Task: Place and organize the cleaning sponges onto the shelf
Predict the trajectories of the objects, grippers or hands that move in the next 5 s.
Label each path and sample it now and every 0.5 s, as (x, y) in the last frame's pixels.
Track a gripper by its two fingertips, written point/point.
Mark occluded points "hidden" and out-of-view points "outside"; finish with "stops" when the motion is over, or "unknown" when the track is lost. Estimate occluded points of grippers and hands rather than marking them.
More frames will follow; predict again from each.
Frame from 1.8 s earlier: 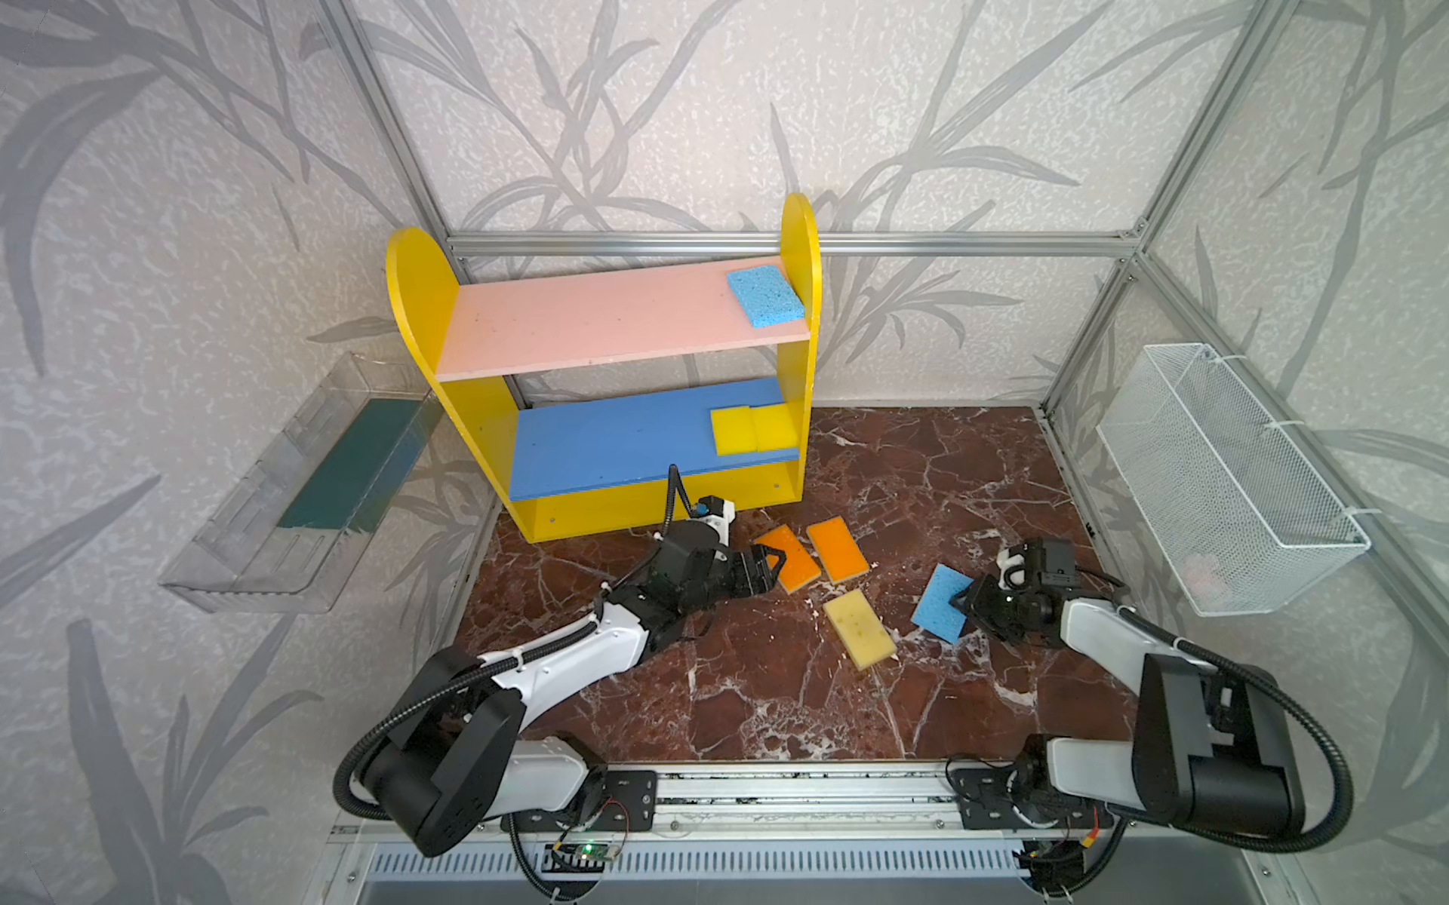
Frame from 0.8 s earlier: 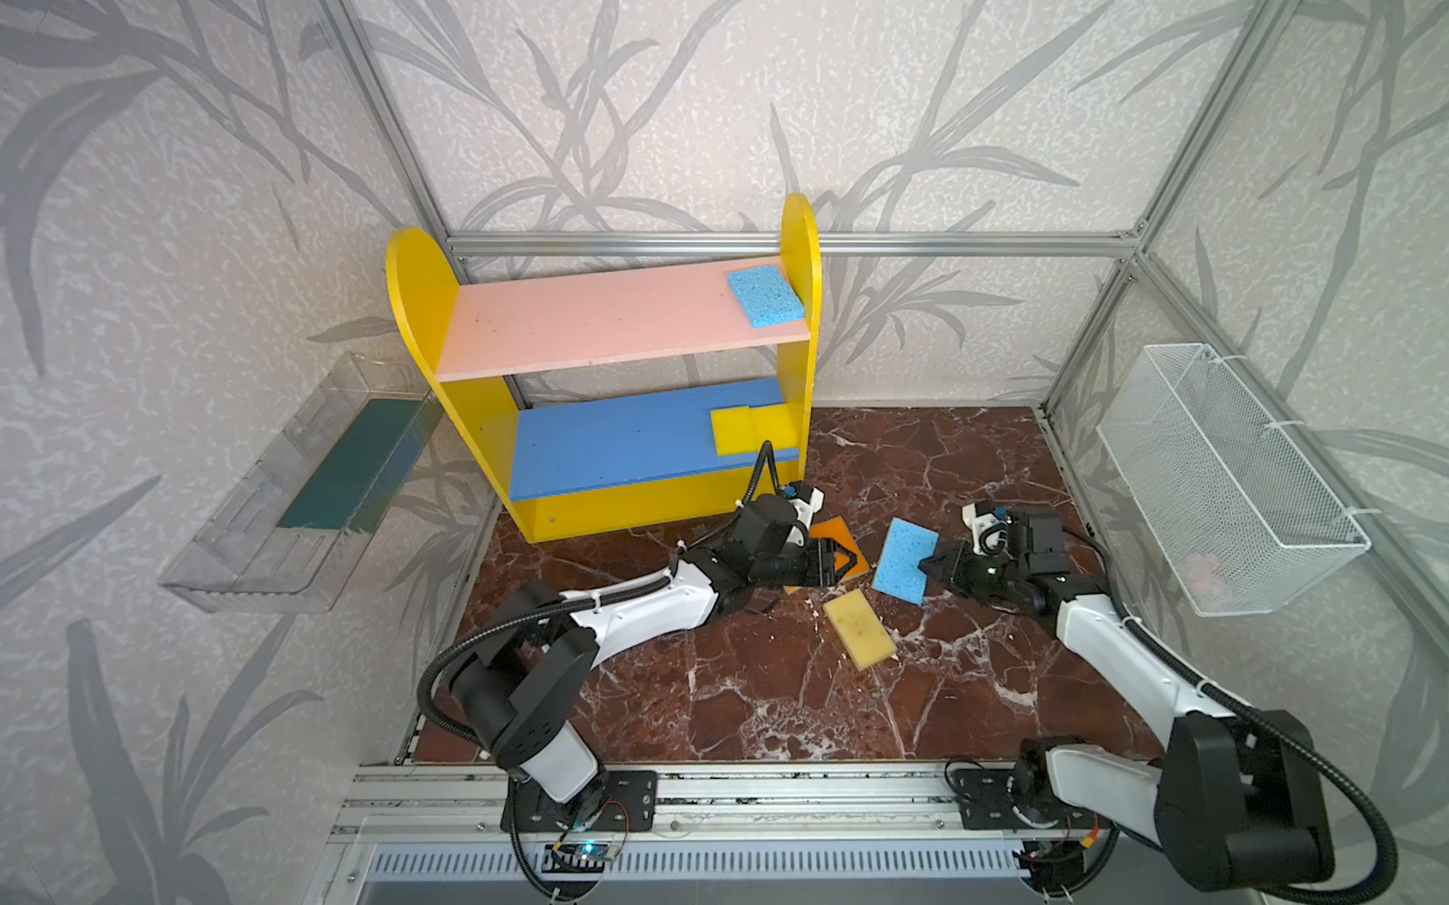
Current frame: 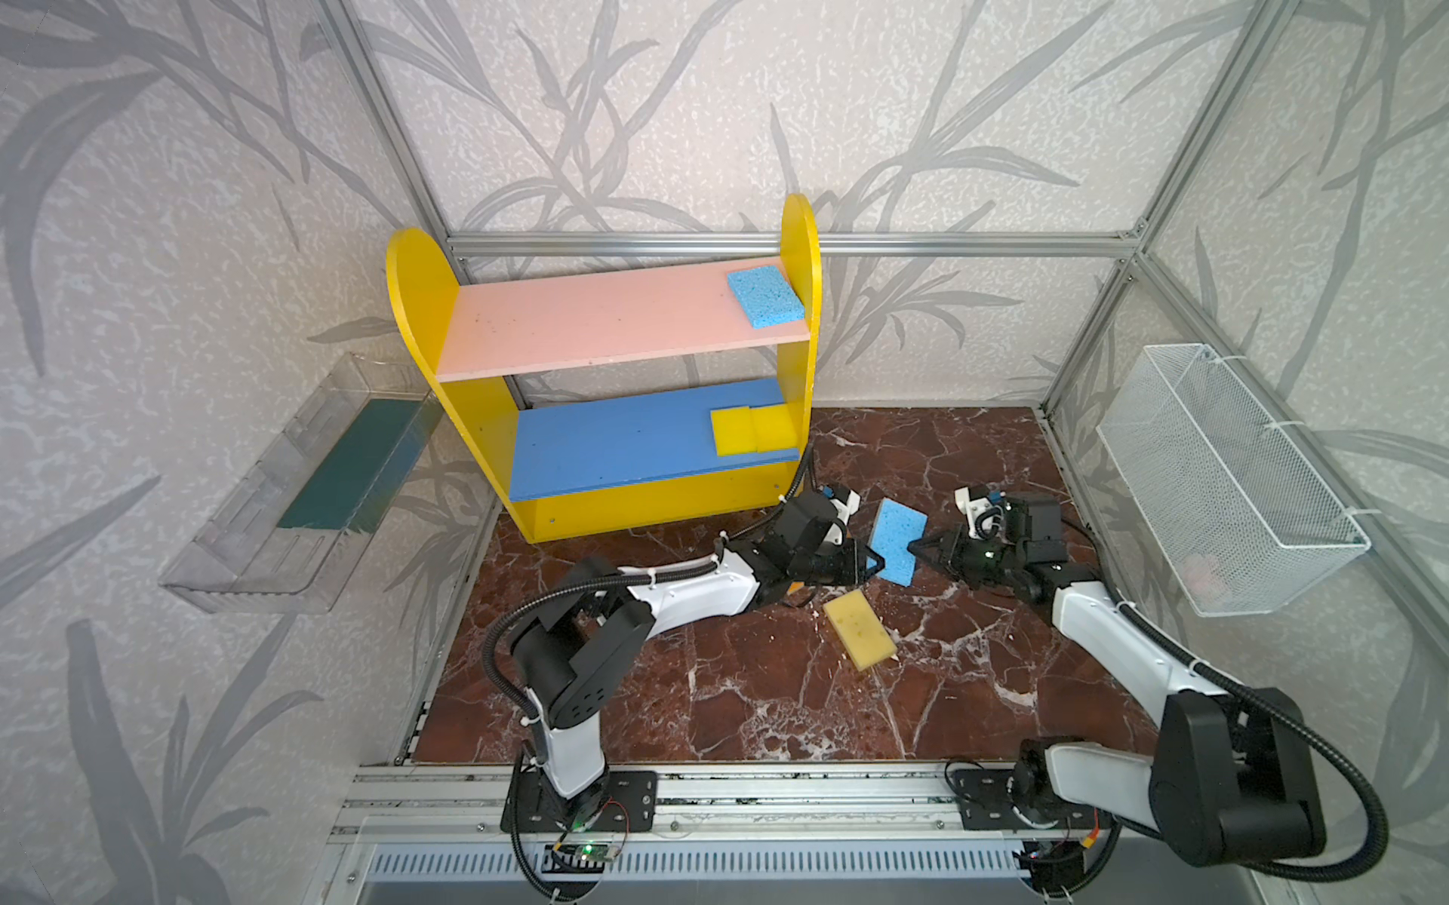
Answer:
blue sponge: (897, 541) (887, 536) (847, 495) (749, 335) (699, 277) (697, 271) (695, 286) (691, 307) (686, 319) stops
robot's left gripper: (876, 563)/(884, 563) (875, 557)/(876, 557) (829, 523)/(830, 523) (743, 375)/(744, 375) (698, 303)/(699, 302) (697, 300)/(698, 299) (694, 306)/(701, 300) (684, 320)/(714, 292) (671, 344)/(707, 313) (662, 364)/(698, 334) (655, 314)/(656, 314)

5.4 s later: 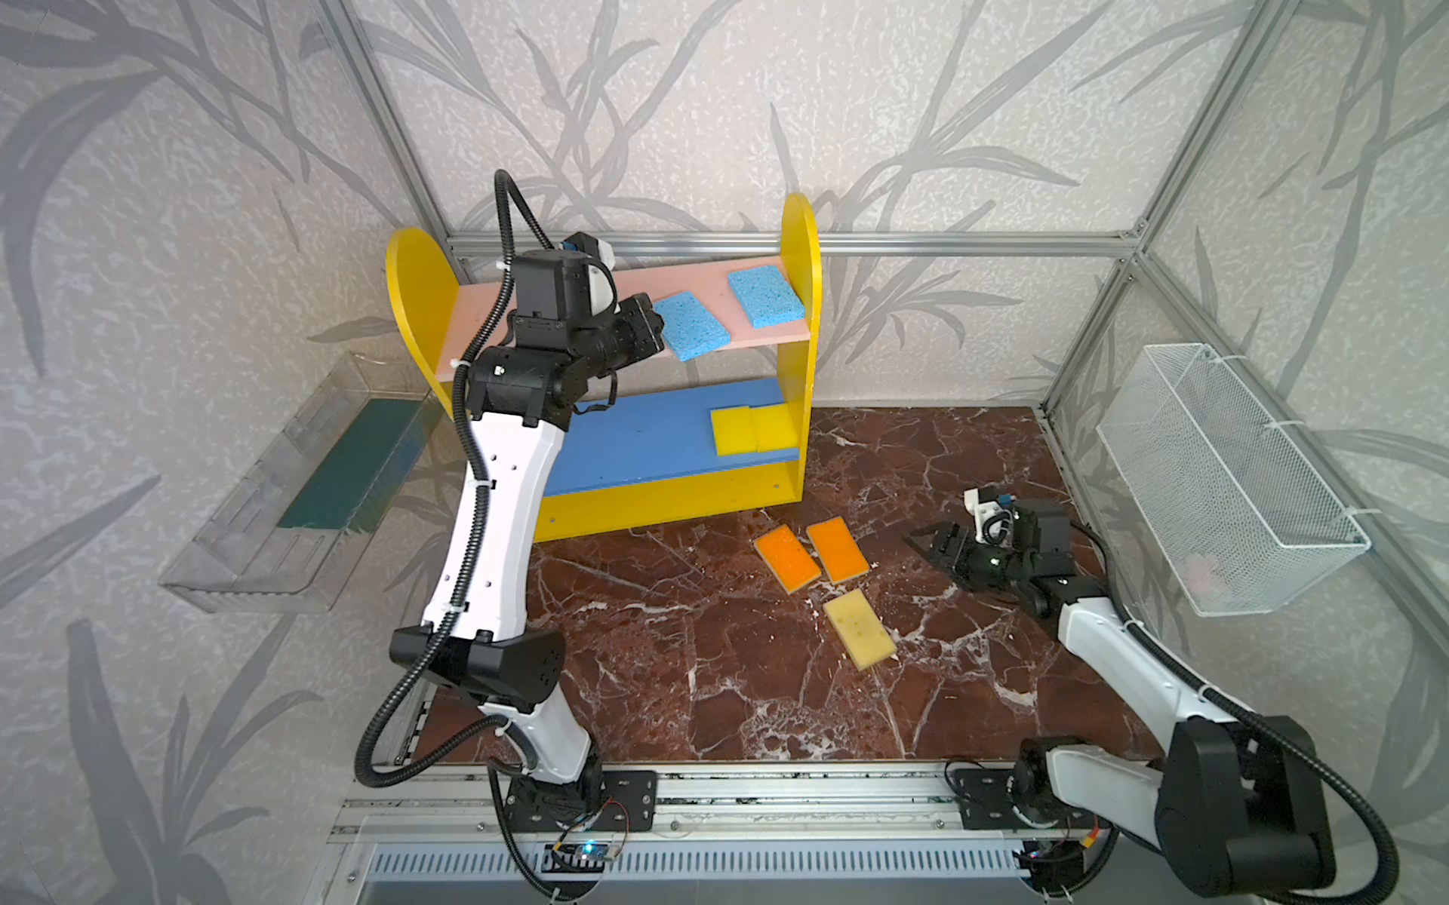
robot's right gripper: (905, 537)/(927, 555) (904, 538)/(926, 557) (903, 539)/(926, 559) (903, 541)/(926, 559) (858, 520)/(860, 519) (764, 416)/(765, 416) (697, 385)/(699, 383) (685, 360)/(686, 359) (696, 334)/(697, 334) (699, 330)/(708, 326) (715, 351)/(735, 338)

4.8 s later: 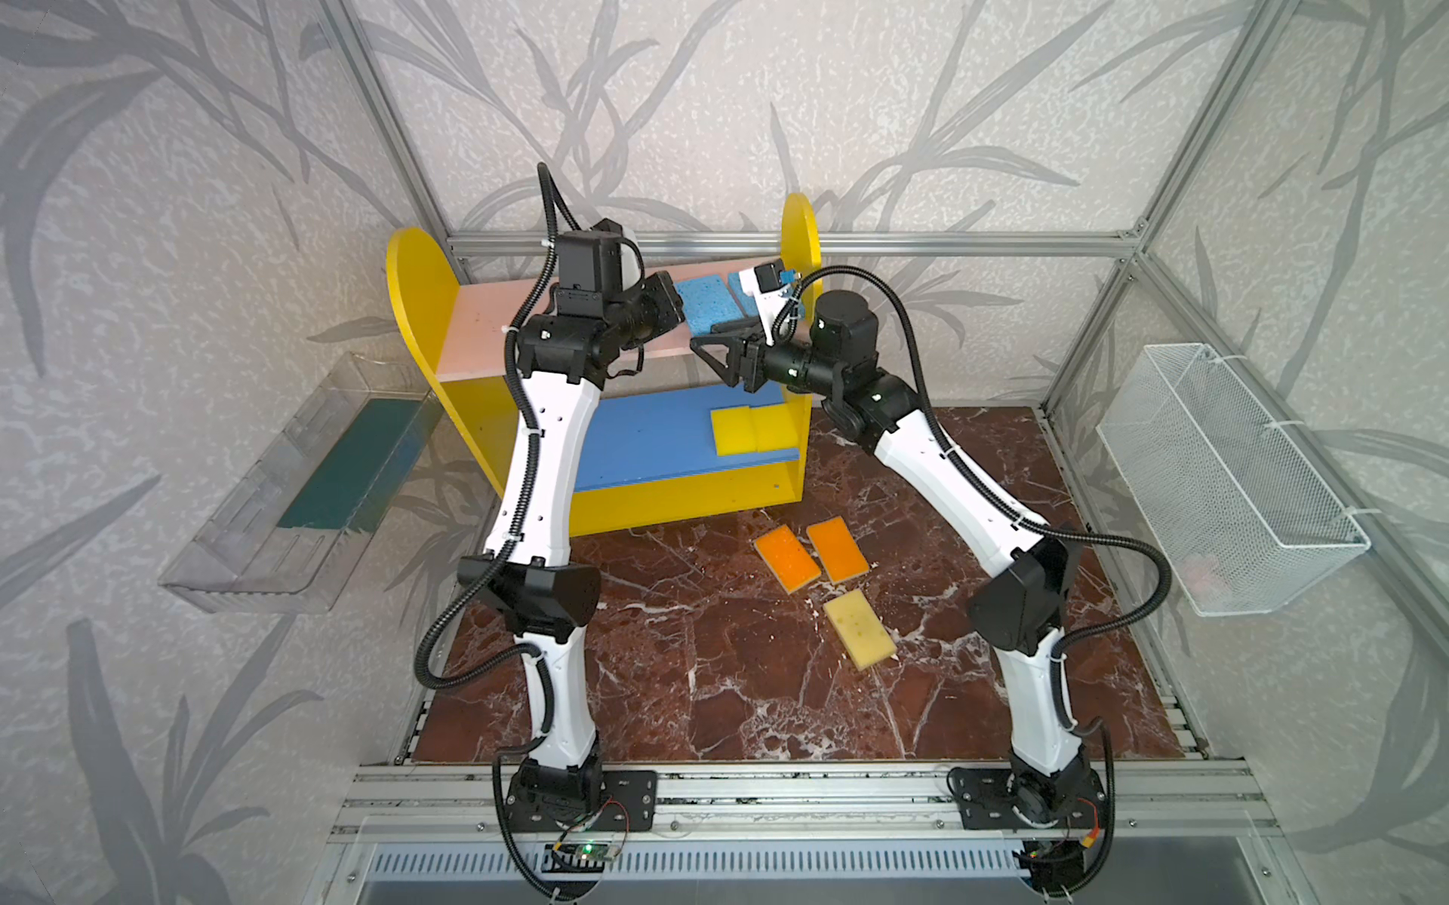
orange sponge: (838, 550) (838, 550) (838, 550) (838, 550) (838, 550) (838, 549) (826, 549) (801, 543) (781, 519) (768, 503) (765, 500)
robot's left gripper: (680, 300)/(681, 299) (677, 298)/(678, 297) (660, 317)/(661, 316) (662, 385)/(693, 375) (695, 535)/(740, 530) (685, 603)/(728, 595) (691, 598)/(733, 589) (682, 615)/(721, 601) (673, 629)/(711, 616) stops
robot's right gripper: (692, 341)/(711, 329) (769, 349)/(793, 335) (850, 418)/(881, 404) (850, 504)/(893, 500) (835, 560)/(883, 551) (824, 562)/(869, 548) (832, 566)/(859, 556) (798, 552)/(824, 545) (763, 529)/(788, 527) (754, 509)/(787, 509) (754, 512)/(793, 511)

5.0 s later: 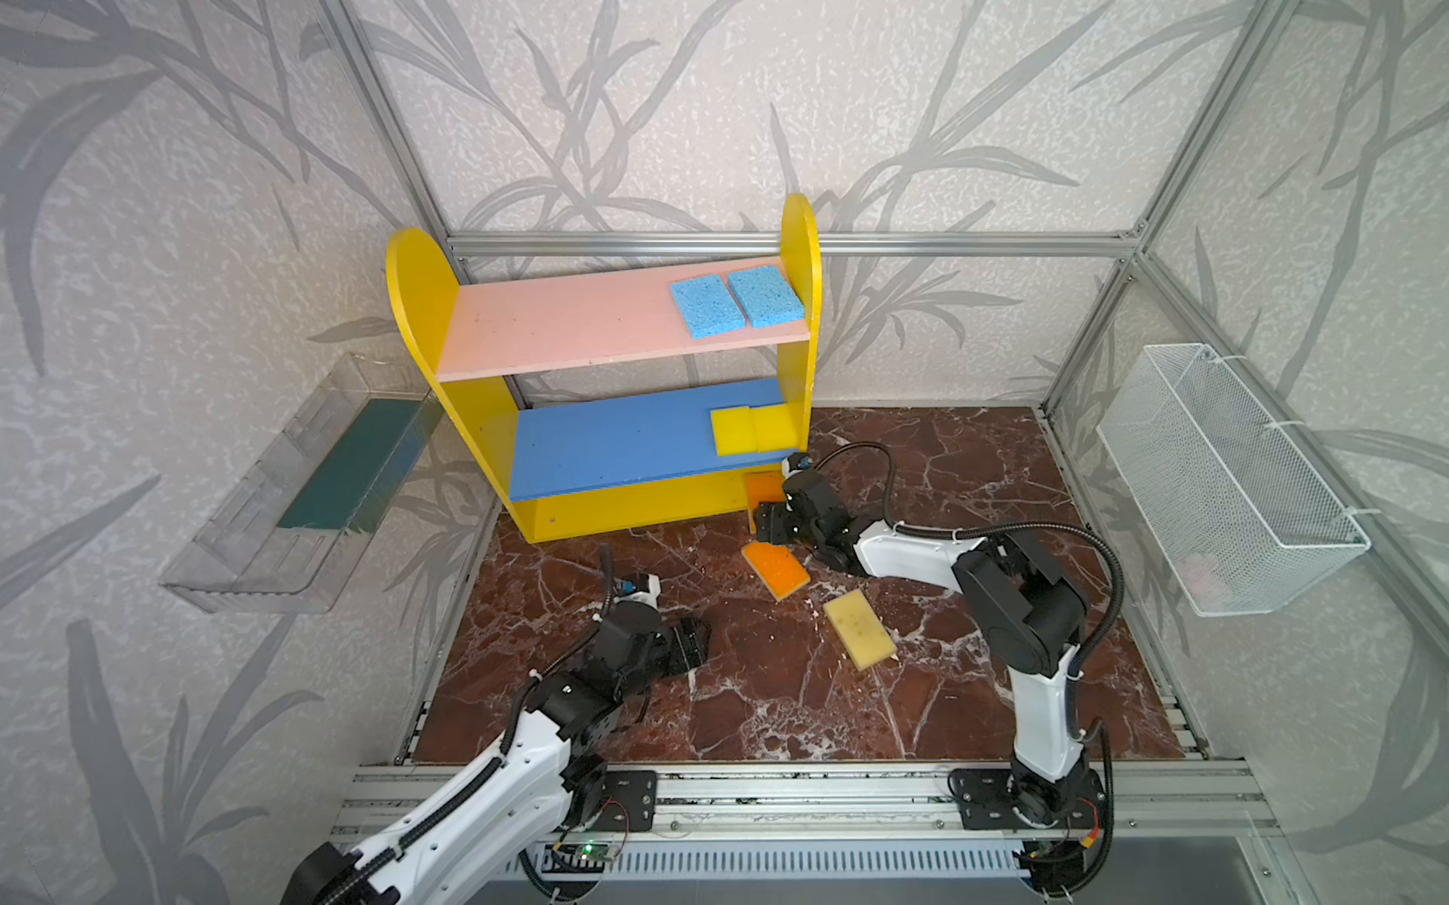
orange sponge: (774, 566) (774, 566) (774, 566) (766, 577) (764, 584) (765, 587) stops
robot's left gripper: (671, 637)/(709, 626) (712, 598)/(713, 597) (727, 557)/(728, 556) (718, 546)/(719, 545) (734, 543)/(735, 543) (744, 542)/(745, 541) (765, 540)/(766, 540) (772, 531)/(772, 531) stops
robot's right gripper: (754, 512)/(793, 511) (804, 517)/(806, 518) (784, 543)/(785, 543) (768, 559)/(769, 559) (795, 545)/(797, 545) (825, 535)/(827, 535) (835, 541)/(836, 542) stops

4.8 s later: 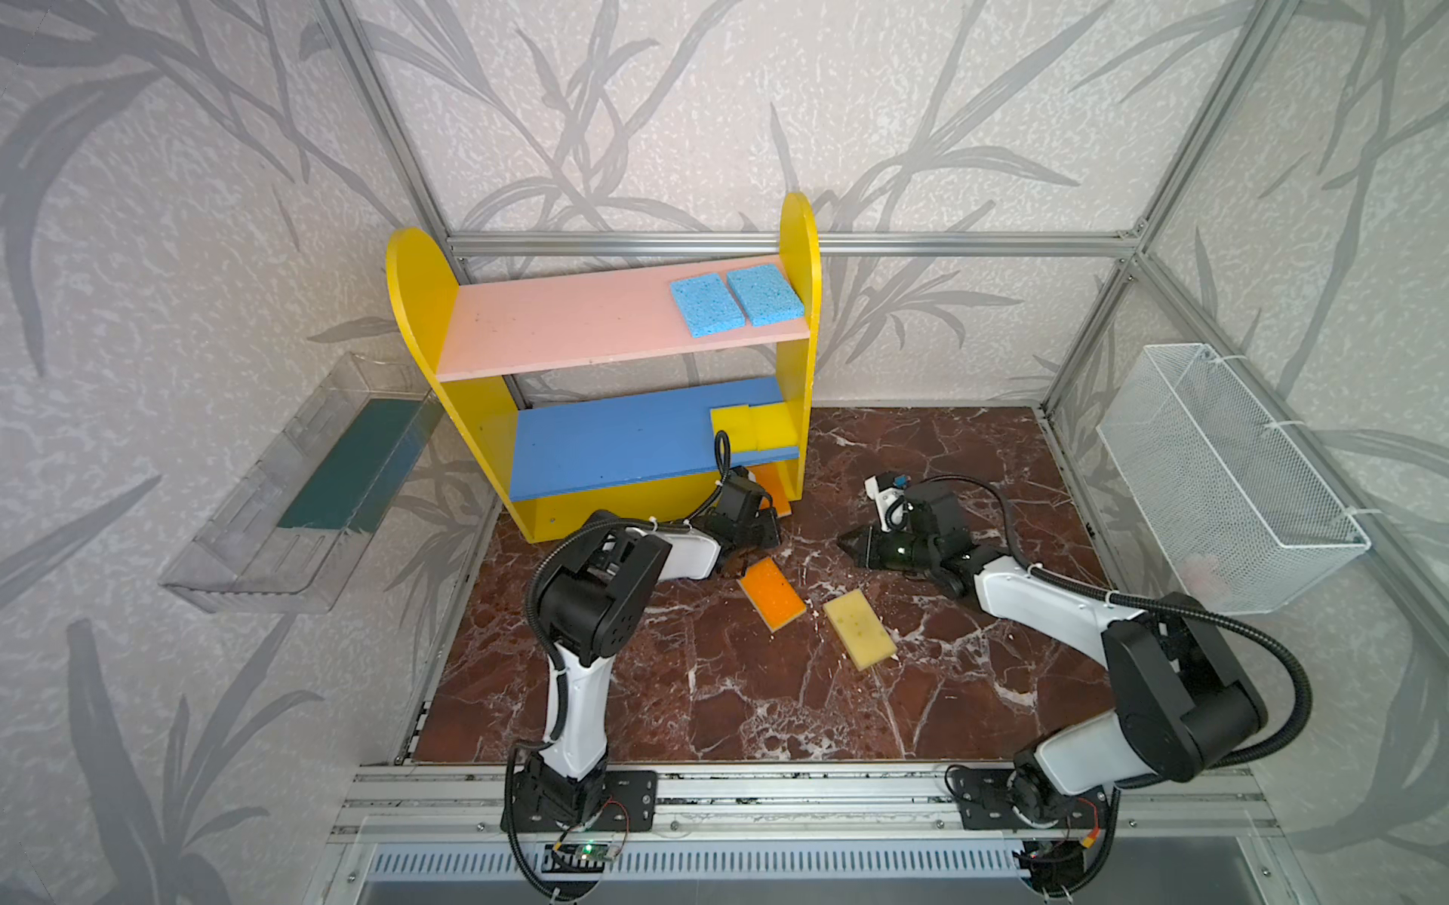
robot's left gripper: (769, 523)/(770, 523) (771, 518)/(772, 518) (769, 523)/(770, 523) (752, 538)/(779, 532) (713, 562)/(748, 554) (690, 586)/(727, 578) (684, 594)/(721, 586) (680, 599)/(718, 591) (677, 599)/(727, 589) (664, 583)/(715, 569) (653, 600)/(704, 585)
robot's right gripper: (838, 541)/(839, 541) (837, 543)/(839, 543) (833, 545)/(835, 546) (813, 551)/(814, 551) (781, 529)/(782, 530) (774, 517)/(774, 518) (769, 506)/(769, 507) (765, 500)/(766, 501) (764, 509)/(784, 517) (748, 586)/(784, 557) (765, 622)/(802, 584)

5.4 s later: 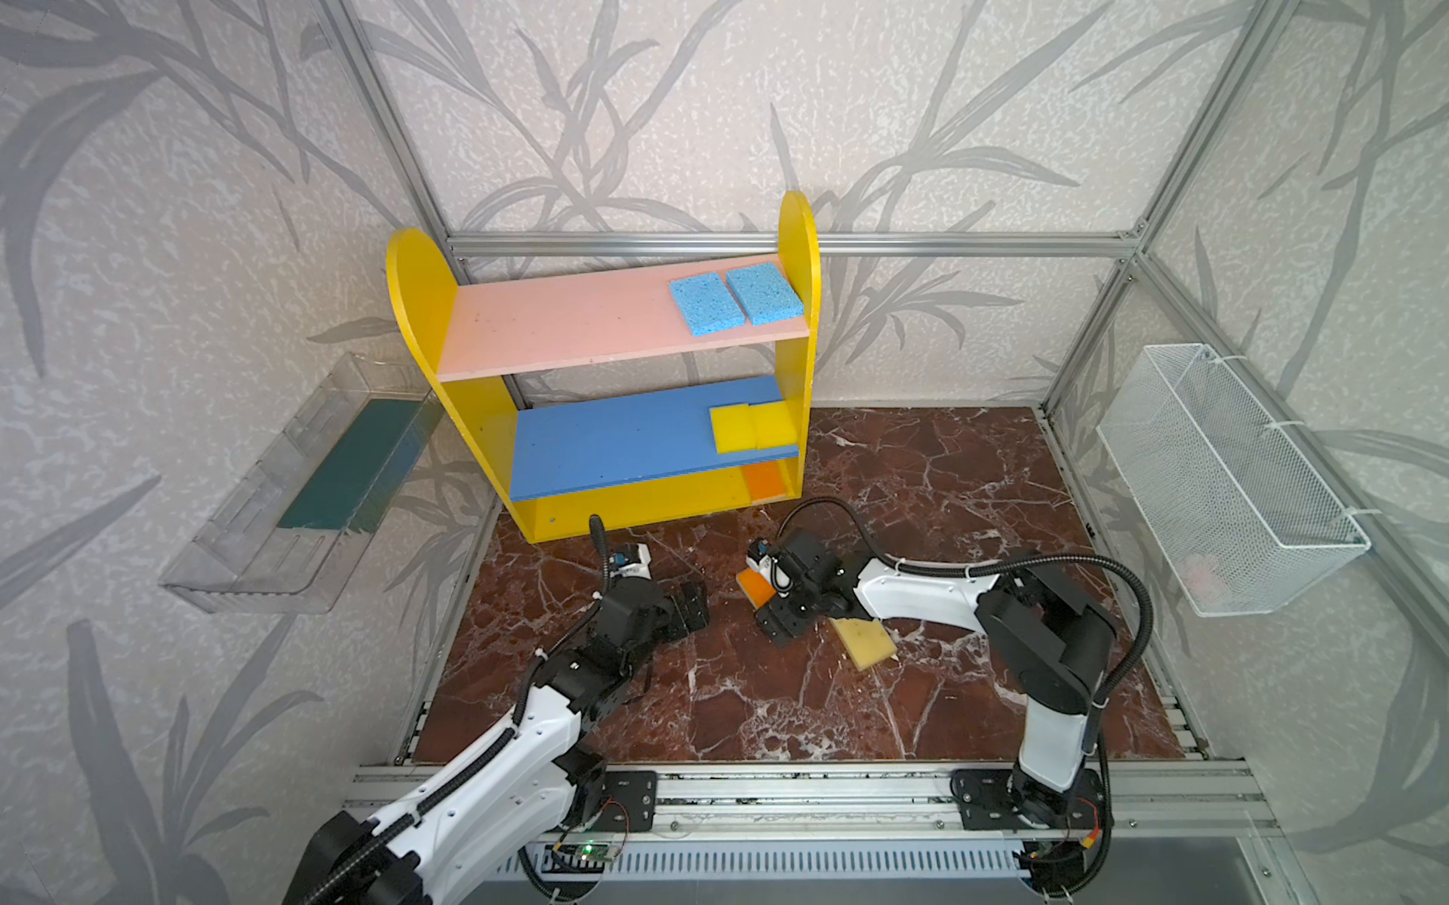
orange sponge: (770, 595) (761, 579) (730, 533) (722, 516) (722, 516) (722, 516) (722, 516) (722, 516) (727, 502) (727, 486) (727, 483)
robot's left gripper: (652, 601)/(703, 585) (649, 604)/(698, 589) (651, 625)/(698, 610) (651, 628)/(698, 613) (675, 621)/(679, 619) (706, 574)/(707, 573) (721, 551)/(722, 551) (719, 549)/(720, 548) (724, 534)/(725, 534) (725, 515)/(726, 515) (727, 512)/(728, 512)
robot's right gripper: (759, 628)/(796, 591) (754, 602)/(782, 582) (713, 544)/(744, 531) (699, 523)/(743, 507) (772, 527)/(777, 526) (846, 529)/(852, 528) (858, 534)/(864, 534) stops

